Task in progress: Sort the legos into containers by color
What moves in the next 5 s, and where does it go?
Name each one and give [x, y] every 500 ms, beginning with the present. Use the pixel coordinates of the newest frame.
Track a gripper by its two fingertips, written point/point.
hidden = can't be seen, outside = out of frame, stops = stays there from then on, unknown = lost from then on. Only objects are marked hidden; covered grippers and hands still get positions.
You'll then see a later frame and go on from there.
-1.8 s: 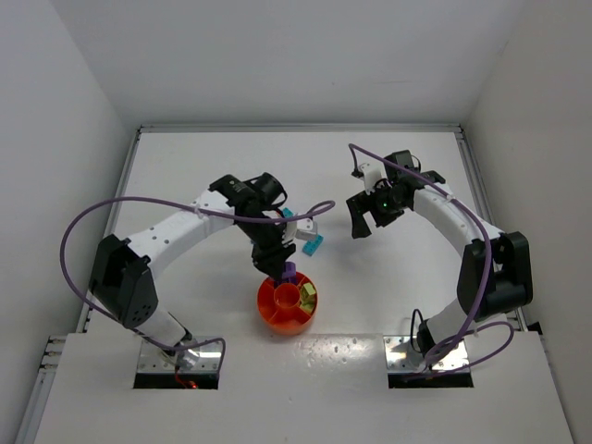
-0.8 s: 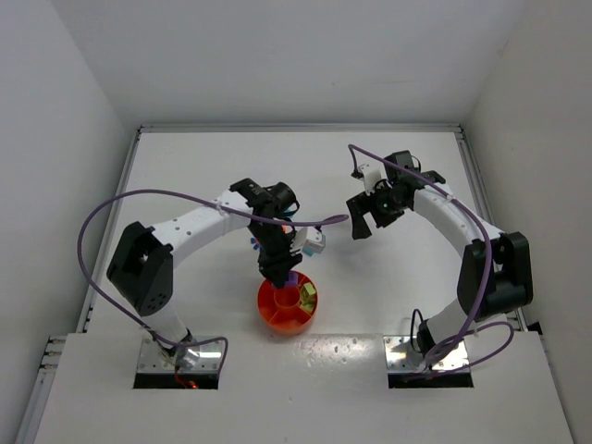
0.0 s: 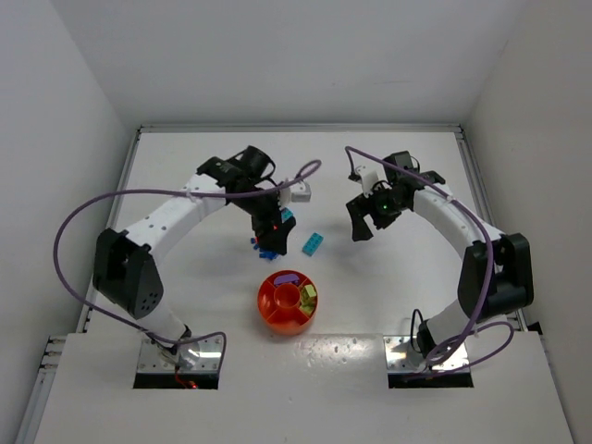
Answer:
long teal lego brick: [313, 244] [313, 244] [313, 244] [312, 245] [309, 249] [303, 260] [296, 271] hidden hidden hidden hidden
robot's left gripper: [282, 227]/[286, 253] [252, 194]/[267, 208] [245, 199]/[258, 205] [242, 202]/[254, 207] [240, 206]/[250, 210] [239, 206]/[250, 209] [237, 206]/[249, 210] [233, 208]/[247, 214] [230, 206]/[245, 214] stops
robot's right gripper: [353, 239]/[372, 224] [333, 248]/[338, 220] [324, 250]/[318, 221] [317, 252]/[306, 226] [317, 254]/[312, 246] [325, 244]/[325, 233] [305, 265]/[305, 253] [294, 299]/[289, 287] [295, 301]/[288, 292] [294, 305]/[286, 296] [299, 305]/[290, 296]

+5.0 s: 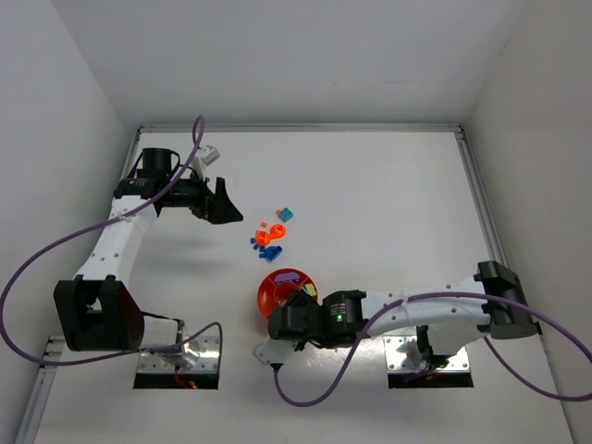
square teal lego brick: [286, 215] [286, 215] [286, 215] [286, 215] hidden hidden hidden hidden hidden [293, 261] hidden
robot's left gripper: [226, 207]/[243, 217] [226, 207]/[243, 216] [225, 207]/[242, 216] [227, 200]/[244, 206] [217, 189]/[239, 193] [217, 190]/[238, 193] stops
robot's right gripper: [299, 305]/[290, 296] [298, 306]/[286, 293] [288, 295]/[281, 283] [301, 192]/[312, 176] [282, 208]/[294, 194] [277, 214]/[291, 198] [281, 219]/[293, 207] [283, 218]/[293, 208] [286, 216]/[291, 210] [305, 225]/[308, 215] [291, 300]/[285, 289]

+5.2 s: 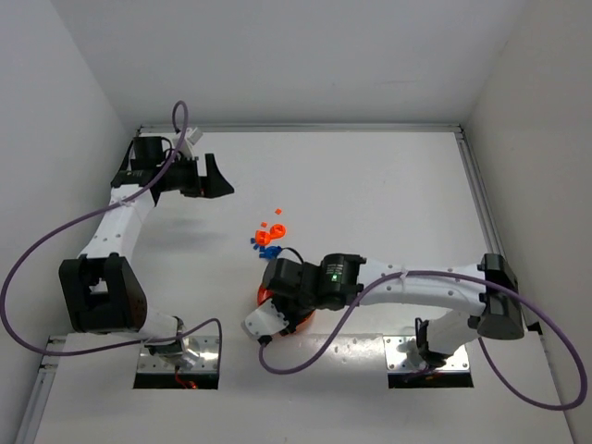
robot's left gripper: [212, 187]/[233, 189] [210, 191]/[232, 193] [210, 194]/[231, 197] [209, 193]/[230, 203] [252, 219]/[264, 232] [275, 229]/[279, 243] [273, 238]/[277, 256] [276, 238]/[281, 256] [280, 241]/[284, 254] [281, 246]/[282, 249] [279, 231]/[286, 245]
robot's right gripper: [291, 308]/[283, 298] [292, 308]/[283, 300] [294, 315]/[279, 300] [287, 282]/[281, 266] [330, 218]/[337, 206] [331, 223]/[340, 215] [329, 222]/[338, 214] [329, 223]/[338, 215] [329, 223]/[338, 215] [331, 227]/[339, 219] [333, 230]/[341, 222]

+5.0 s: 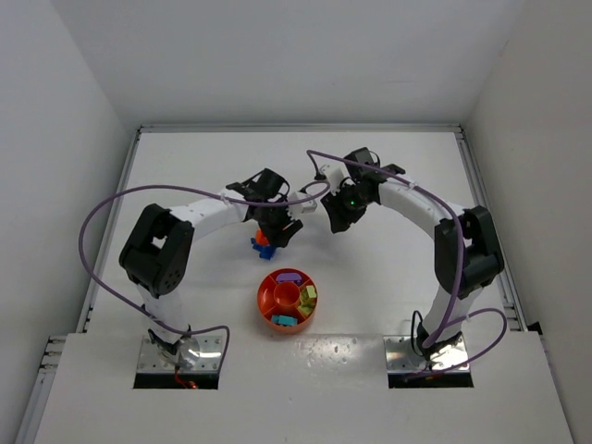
large blue lego piece: [268, 253] [268, 253] [268, 253] [267, 254] [265, 255] [265, 256] [259, 264] [256, 286] [254, 299] [259, 295] [267, 295]
robot's left gripper: [280, 231]/[287, 246] [269, 234]/[278, 246] [272, 240]/[281, 252] [272, 247]/[280, 258] [275, 252]/[278, 255] [278, 248]/[280, 251] [272, 227]/[274, 232] [269, 276]/[268, 280] [267, 291]/[265, 294] [272, 283]/[270, 286] [277, 278]/[267, 292]
robot's right gripper: [333, 230]/[341, 222] [332, 231]/[341, 223] [332, 231]/[340, 223] [333, 234]/[341, 225] [334, 233]/[342, 225] [336, 233]/[344, 225] [338, 229]/[346, 220] [341, 226]/[349, 216] [343, 224]/[352, 213] stops

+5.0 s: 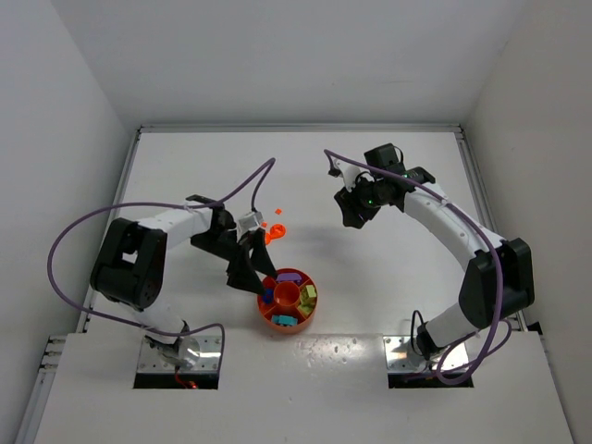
robot's left gripper: [277, 277]/[267, 293] [263, 222]/[261, 243] [217, 195]/[241, 213] [229, 222]/[241, 233] [239, 236]/[247, 247] [243, 235]/[250, 246] [251, 234]/[256, 244] [255, 236]/[256, 239] [255, 241]/[257, 245] [278, 284]/[278, 288] [274, 292]/[274, 296]
robot's right gripper: [345, 223]/[354, 212] [347, 222]/[356, 210] [348, 220]/[357, 208] [348, 219]/[357, 207] [349, 227]/[368, 203] stops

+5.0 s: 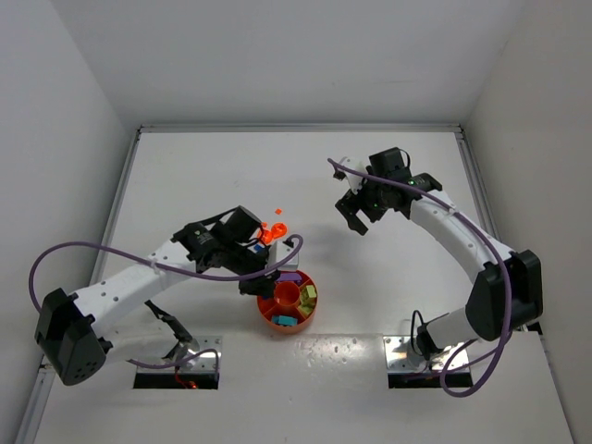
robot's left gripper: [274, 292]/[274, 296] [269, 287]/[269, 297] [260, 262]/[262, 276] [251, 248]/[258, 258] [254, 243]/[266, 254] [255, 242]/[269, 253] [258, 245]/[266, 251] [260, 246]/[266, 251] [264, 232]/[269, 238] [262, 243]/[265, 251] [261, 277]/[260, 286]

